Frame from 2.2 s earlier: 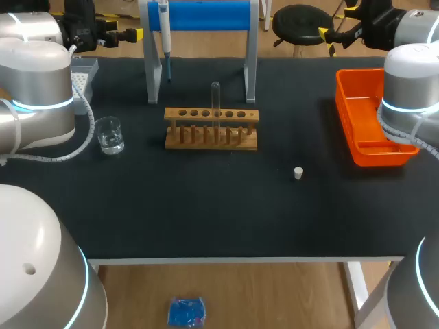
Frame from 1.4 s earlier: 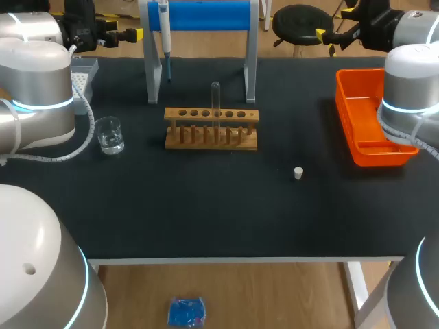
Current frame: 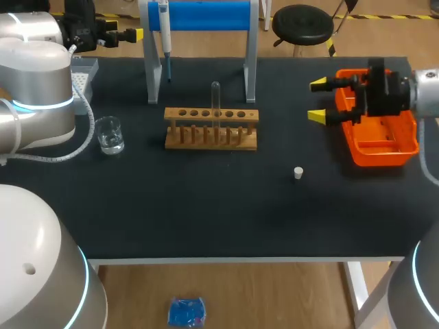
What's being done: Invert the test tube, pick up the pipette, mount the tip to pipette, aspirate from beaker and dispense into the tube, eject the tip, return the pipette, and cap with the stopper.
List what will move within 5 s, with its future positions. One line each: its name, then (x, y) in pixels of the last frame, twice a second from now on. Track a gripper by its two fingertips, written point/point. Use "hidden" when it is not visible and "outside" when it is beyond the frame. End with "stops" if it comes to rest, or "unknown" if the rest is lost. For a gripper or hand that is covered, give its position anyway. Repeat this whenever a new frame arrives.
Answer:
robot's left gripper: (119, 24)/(141, 31) (119, 24)/(141, 31) (161, 33)/(181, 53) (169, 68)/(188, 91) (157, 79)/(172, 102) stops
robot's right gripper: (307, 114)/(308, 89) (288, 129)/(291, 102) (288, 129)/(291, 102) (288, 129)/(291, 102) (288, 129)/(291, 102) (288, 129)/(291, 102) (275, 125)/(278, 97) (245, 112)/(246, 86) (219, 106)/(219, 82) (212, 105)/(210, 83) (207, 105)/(206, 83)

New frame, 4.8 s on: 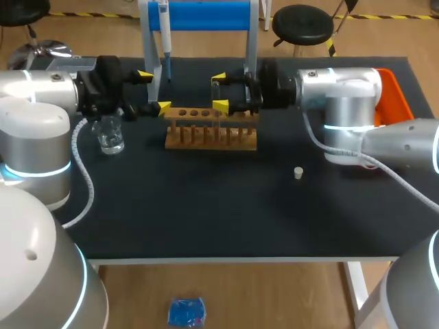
clear glass test tube: (216, 112) (216, 112) (216, 112) (216, 110) (217, 108) (217, 105) (218, 99) (220, 93) (226, 81) (236, 77) (235, 80)
robot's right gripper: (210, 104)/(209, 82) (205, 102)/(204, 84) (206, 99)/(206, 88) (205, 98)/(205, 92) (206, 96)/(205, 90) (207, 90)/(206, 85) (207, 86)/(206, 80) (209, 77)/(208, 71) (217, 58)/(216, 52) (226, 56)/(225, 50) (223, 55)/(223, 52)

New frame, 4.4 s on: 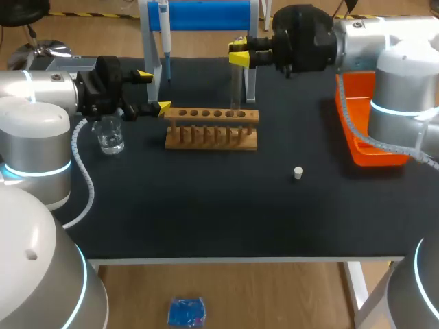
clear glass test tube: (237, 77) (235, 79) (234, 82) (233, 84) (236, 88) (237, 93) stops
robot's left gripper: (154, 79)/(169, 102) (154, 79)/(169, 102) (154, 79)/(169, 102) (154, 79)/(169, 102) (154, 79)/(169, 102) (154, 79)/(169, 102) (154, 78)/(169, 102) (162, 65)/(174, 100) (166, 68)/(173, 107) (184, 78)/(181, 112) (192, 87)/(191, 116)
robot's right gripper: (226, 56)/(226, 50) (225, 59)/(225, 54) (213, 50)/(213, 50) (212, 53)/(213, 57) (217, 57)/(217, 65) (217, 66)/(217, 73) stops

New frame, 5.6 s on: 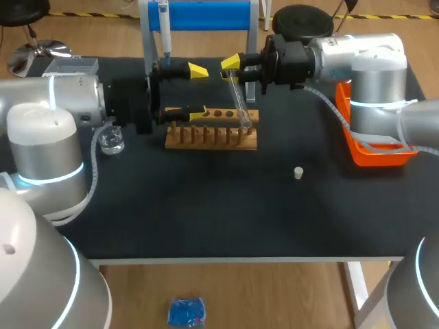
robot's left gripper: (207, 77)/(206, 109) (229, 74)/(226, 107) (245, 72)/(241, 105) (246, 78)/(243, 108) (250, 88)/(246, 110) (251, 93)/(249, 106) (251, 96)/(249, 103) (246, 97)/(245, 104) stops
robot's right gripper: (219, 67)/(219, 74) (219, 67)/(219, 74) (219, 67)/(219, 74) (219, 67)/(219, 74) (219, 67)/(219, 74) (219, 66)/(219, 73) (219, 66)/(219, 73) (219, 66)/(218, 73) (219, 66)/(218, 75) (219, 54)/(218, 85) (240, 53)/(237, 75)

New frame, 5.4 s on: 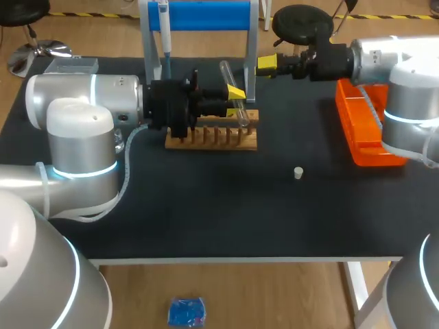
clear glass test tube: (235, 94) (235, 94) (235, 94) (235, 94) (234, 94) (230, 74) (222, 62) (223, 66) (224, 68) stops
robot's left gripper: (245, 98)/(244, 106) (245, 98)/(244, 106) (245, 98)/(244, 106) (245, 98)/(244, 106) (245, 98)/(244, 106) (237, 69)/(237, 78) (232, 54)/(232, 64) (235, 58)/(235, 67) (233, 49)/(234, 56) (227, 52)/(229, 57) (229, 59)/(232, 64)
robot's right gripper: (255, 63)/(252, 70) (254, 78)/(253, 74) (259, 91)/(261, 71) (267, 107)/(265, 81) stops

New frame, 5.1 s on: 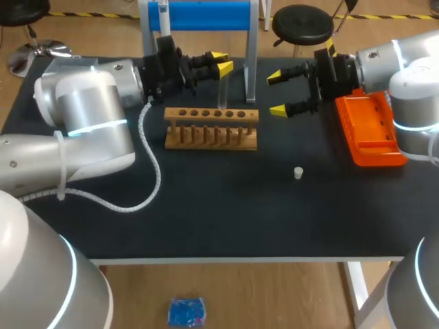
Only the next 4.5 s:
clear glass test tube: (224, 70) (223, 69) (217, 67) (218, 70) (220, 75) (219, 80) (219, 83) (219, 85) stops
robot's left gripper: (230, 57)/(232, 63) (229, 55)/(232, 61) (222, 54)/(224, 59) (224, 57)/(226, 62) (226, 61)/(227, 66) (226, 65)/(227, 70) (224, 69)/(226, 74) (225, 73)/(226, 78) (225, 76)/(226, 81) (225, 79)/(226, 84)

